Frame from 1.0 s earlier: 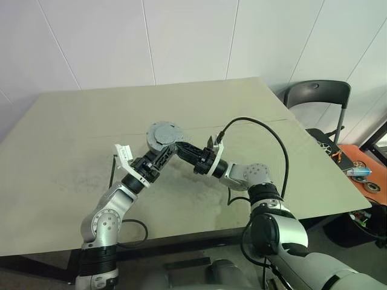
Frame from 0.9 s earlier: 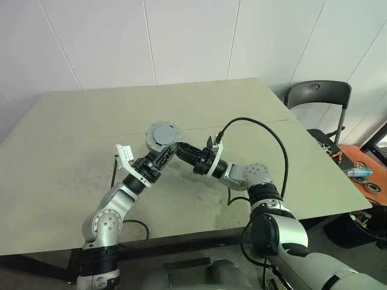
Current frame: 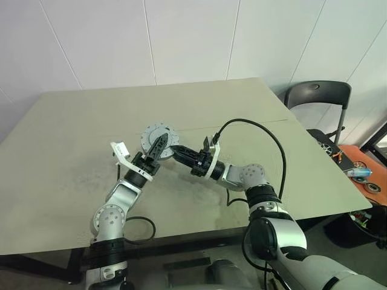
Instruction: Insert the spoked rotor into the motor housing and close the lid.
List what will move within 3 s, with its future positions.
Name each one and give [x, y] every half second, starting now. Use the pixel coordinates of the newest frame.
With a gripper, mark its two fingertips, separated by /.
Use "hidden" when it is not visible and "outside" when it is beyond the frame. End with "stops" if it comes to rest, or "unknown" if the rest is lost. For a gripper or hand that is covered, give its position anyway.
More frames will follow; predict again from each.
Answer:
round grey motor housing: [160, 141] [154, 139] [106, 149] [99, 162] [97, 164] [91, 169] [91, 169]
left gripper: [166, 134]/[164, 144] [160, 130]/[158, 141] [106, 137]/[107, 148] [99, 150]/[100, 161] [97, 152]/[99, 164] [85, 156]/[80, 171] [75, 138]/[57, 155]

